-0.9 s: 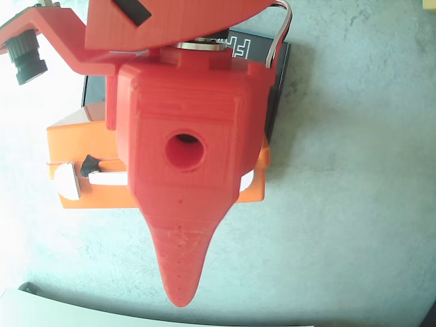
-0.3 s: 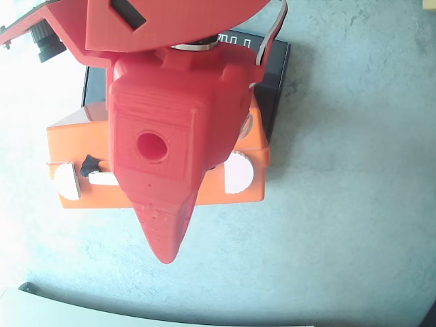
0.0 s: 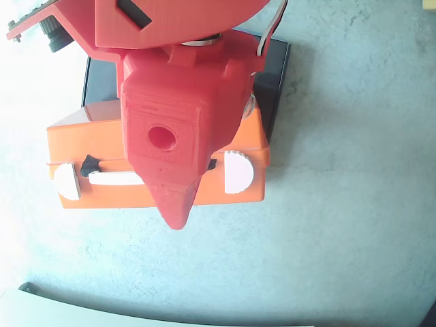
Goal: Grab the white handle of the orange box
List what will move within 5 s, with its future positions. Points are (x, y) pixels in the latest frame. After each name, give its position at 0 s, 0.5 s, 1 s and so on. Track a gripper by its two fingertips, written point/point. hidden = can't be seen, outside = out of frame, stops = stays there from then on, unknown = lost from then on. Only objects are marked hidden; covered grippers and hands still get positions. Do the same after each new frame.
orange box with white handle: (160, 151) (160, 151) (160, 151) (160, 151) (160, 151) (160, 151) (160, 151) (160, 153) (164, 161) (158, 199) (144, 255)
red robot gripper: (177, 228)/(192, 184) (173, 214)/(191, 167) (182, 159)/(198, 119) (152, 173)/(175, 133) (126, 177)/(152, 142) (118, 183)/(139, 157) (134, 190)/(152, 167) (151, 211)/(167, 184) (162, 222)/(172, 199) outside outside

